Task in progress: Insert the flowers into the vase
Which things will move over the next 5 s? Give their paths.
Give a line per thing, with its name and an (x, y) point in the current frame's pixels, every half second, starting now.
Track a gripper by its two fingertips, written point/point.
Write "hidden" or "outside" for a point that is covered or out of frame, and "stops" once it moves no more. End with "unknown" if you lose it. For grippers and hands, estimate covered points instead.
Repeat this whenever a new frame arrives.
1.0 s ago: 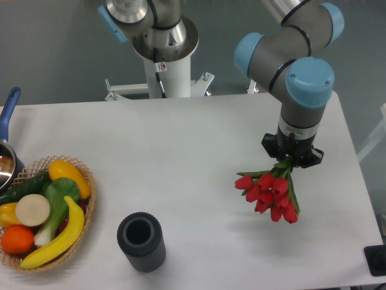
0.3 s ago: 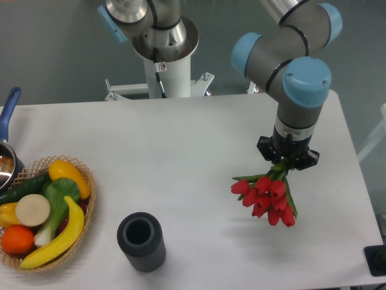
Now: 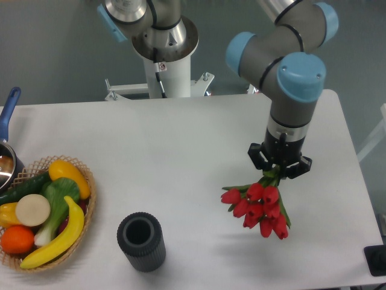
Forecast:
red tulip bouquet: (261, 202) (221, 217) (180, 217) (141, 218) (118, 210) (106, 213) (108, 223) (112, 228) (113, 232) (125, 224) (127, 224)
gripper: (273, 184)/(272, 184) (232, 205)/(231, 204) (186, 214)/(184, 212) (154, 225)/(147, 220) (130, 222)/(123, 215) (117, 228)/(110, 220) (119, 239)/(111, 228) (121, 240)/(113, 229) (127, 246)/(118, 232) (128, 244)/(115, 225) (130, 241)/(116, 219)

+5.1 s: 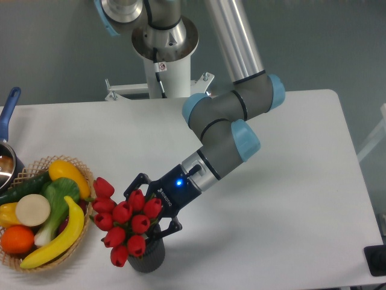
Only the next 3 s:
red tulip bouquet: (127, 224) (138, 230) (139, 236) (144, 234) stops
gripper: (131, 240)/(117, 218) (152, 237)/(127, 203) (157, 232)/(132, 198) (172, 227)/(143, 196) (200, 211)/(168, 183) (293, 175)/(252, 164) (319, 157)/(282, 150)

